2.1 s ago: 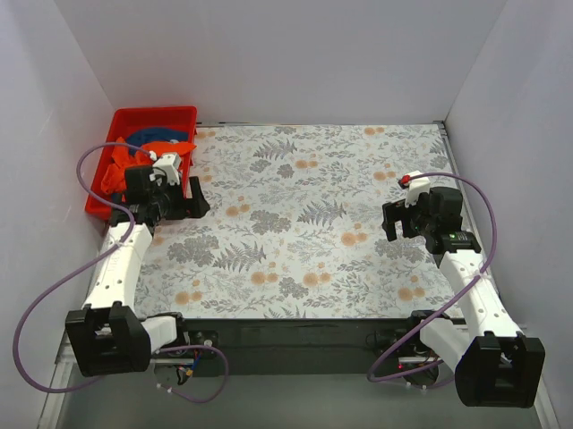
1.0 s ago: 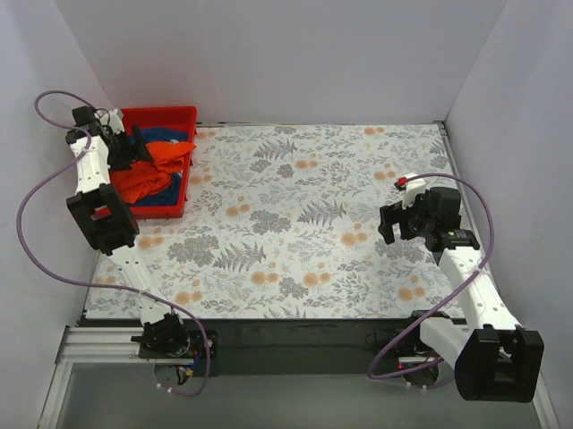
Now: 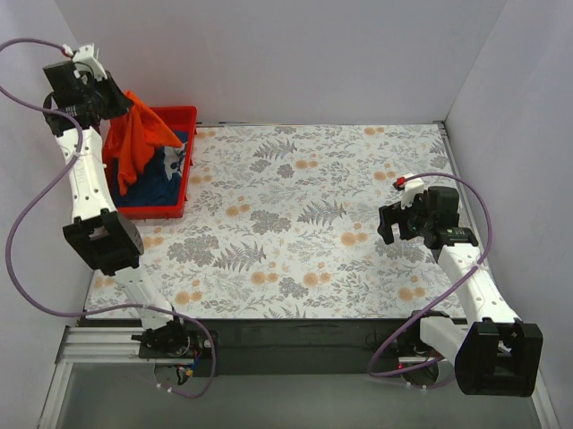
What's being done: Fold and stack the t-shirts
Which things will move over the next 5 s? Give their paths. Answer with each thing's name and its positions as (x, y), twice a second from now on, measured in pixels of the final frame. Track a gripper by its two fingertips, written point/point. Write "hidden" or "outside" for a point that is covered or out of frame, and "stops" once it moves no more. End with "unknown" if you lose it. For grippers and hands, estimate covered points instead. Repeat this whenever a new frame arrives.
orange t-shirt: (137, 139) (240, 108) (299, 226) (303, 228) (304, 228) (301, 229) (302, 229) (310, 231) (319, 238) (322, 242) (321, 242)
robot's left gripper: (132, 102)/(134, 101) (209, 24)/(212, 25) (219, 155)/(239, 153) (235, 221)/(252, 226) (250, 214)/(268, 224) (239, 210)/(258, 216) (238, 204)/(257, 210) (235, 202)/(253, 205) (288, 182)/(296, 200) (319, 170)/(327, 191) (306, 178)/(307, 180)
robot's right gripper: (379, 228)/(406, 218) (384, 227)/(412, 217) (386, 223)/(413, 213) (370, 241)/(389, 226) (345, 181)/(358, 171) (313, 177)/(324, 164) (315, 180)/(320, 172) (346, 191)/(346, 191) (365, 198)/(365, 198) (370, 210)/(370, 210) (373, 216)/(373, 216)

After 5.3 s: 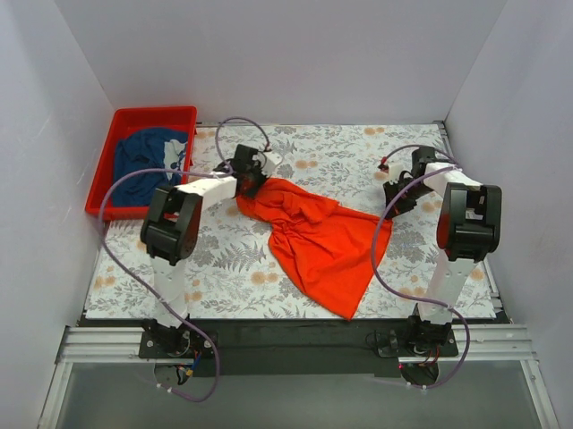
orange t-shirt: (321, 241) (318, 251) (315, 258) (315, 258) (315, 258) (315, 258) (315, 258) (315, 258) (316, 222) (319, 151) (317, 123)
robot's left gripper: (254, 188)/(256, 190) (209, 241)/(221, 249) (240, 183)/(256, 192) (243, 193)/(259, 198) (240, 192)/(256, 197) (241, 182)/(258, 188) (246, 184)/(260, 190) (259, 185)/(266, 191) (251, 181)/(252, 182) (186, 76)/(188, 76) (128, 84)/(132, 84)
robot's right gripper: (386, 219)/(386, 219) (394, 224)/(394, 224) (396, 225)/(396, 225) (394, 222)/(402, 218) (396, 225)/(402, 222) (400, 225)/(400, 225) (399, 222)/(399, 222) (399, 221)/(399, 221) (402, 189)/(402, 189) (445, 82)/(445, 82) (503, 60)/(503, 60)

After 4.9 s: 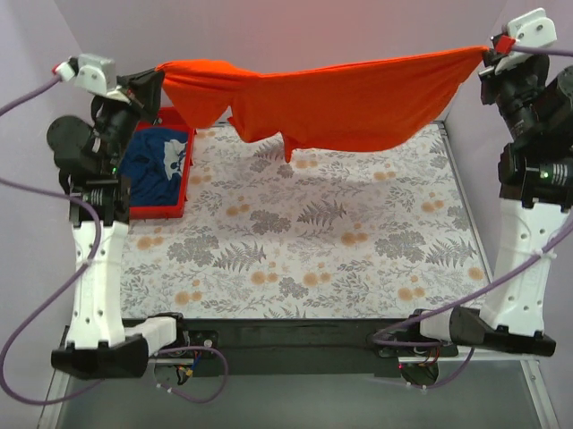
orange t-shirt: (321, 102) (309, 173) (299, 235) (298, 252) (305, 236) stops
robot's left gripper: (157, 67)/(160, 68) (80, 82)/(85, 83) (176, 126)/(178, 126) (223, 169)/(225, 169) (236, 140)/(238, 141) (228, 137)/(247, 143) (234, 169)/(239, 170) (222, 176)/(226, 177) (221, 169)/(234, 171) (227, 147)/(240, 148) (228, 155)/(242, 156)
robot's right gripper: (489, 48)/(489, 48) (527, 59)/(527, 59) (419, 141)/(419, 141) (390, 183)/(390, 183) (399, 163)/(399, 163) (398, 169)/(419, 155) (397, 174)/(399, 173) (396, 187)/(397, 186) (388, 183)/(400, 176) (386, 165)/(398, 157) (385, 171)/(397, 163)

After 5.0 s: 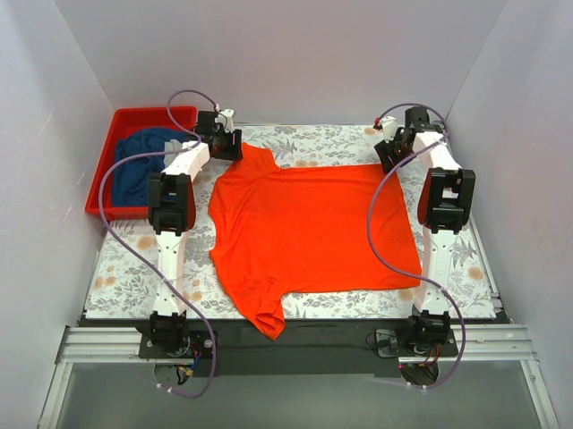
orange t-shirt: (306, 232) (306, 232) (306, 232) (306, 232) (306, 232) (306, 232) (307, 233) (308, 235) (309, 243) (310, 248) (310, 248)
robot's left gripper: (228, 155)/(242, 157) (233, 152)/(246, 155) (241, 150)/(255, 154) (224, 155)/(240, 158) (226, 161)/(240, 163) (237, 161)/(239, 161) (233, 154)/(235, 155) (229, 170)/(230, 170) (223, 184)/(225, 185) (224, 209)/(225, 209) (225, 218)/(227, 218)
robot's right gripper: (385, 172)/(397, 164) (384, 170)/(398, 159) (385, 168)/(393, 162) (387, 166)/(387, 166) (387, 166)/(387, 166) (387, 166)/(387, 166) (390, 161)/(390, 161) (394, 168)/(394, 168) (396, 181)/(396, 181) (396, 198)/(396, 198) (397, 199)/(397, 199)

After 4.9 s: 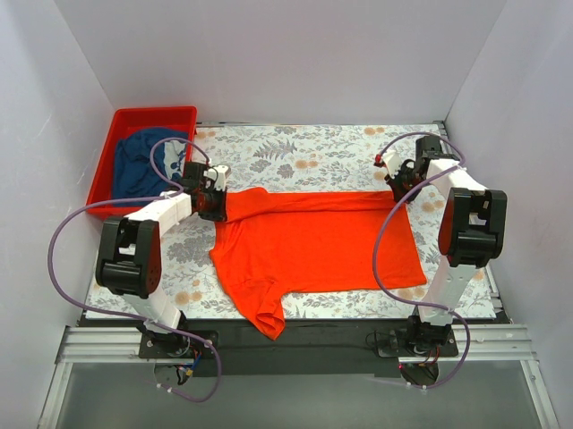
robot's left gripper: (225, 218)/(227, 218) (225, 216)/(226, 216) (222, 217)/(231, 220) (223, 190)/(233, 191) (219, 202)/(231, 202) (225, 200)/(232, 200) (231, 198)/(233, 198) (239, 216)/(240, 217) (231, 237)/(236, 252) (251, 208)/(263, 215) (271, 240)/(276, 247)
robot's right gripper: (396, 200)/(396, 200) (398, 200)/(398, 200) (399, 214)/(404, 206) (393, 181)/(399, 174) (339, 185)/(343, 181) (372, 195)/(378, 190) (392, 202)/(398, 197) (401, 215)/(403, 213) (412, 211)/(415, 209) (402, 204)/(405, 201) (402, 201)/(405, 199)

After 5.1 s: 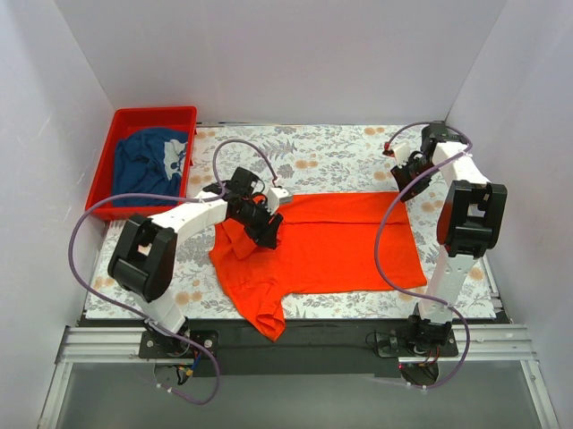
orange t-shirt: (310, 249) (310, 249) (310, 249) (306, 241) (308, 218) stops
robot's left gripper: (270, 239)/(276, 247) (229, 180)/(242, 186) (220, 197)/(231, 203) (225, 190)/(227, 191) (226, 168)/(239, 173) (227, 190)/(240, 202) (231, 223)/(242, 234) (233, 232)/(243, 244) (239, 252)/(244, 263) (231, 258)/(235, 268) (232, 265)/(232, 267)
robot's right gripper: (402, 201)/(405, 198) (392, 194)/(395, 192) (391, 196)/(395, 194) (392, 191)/(395, 189) (387, 177)/(404, 167) (399, 210)/(409, 196) (395, 260)/(400, 247) (401, 256)/(404, 250) stops

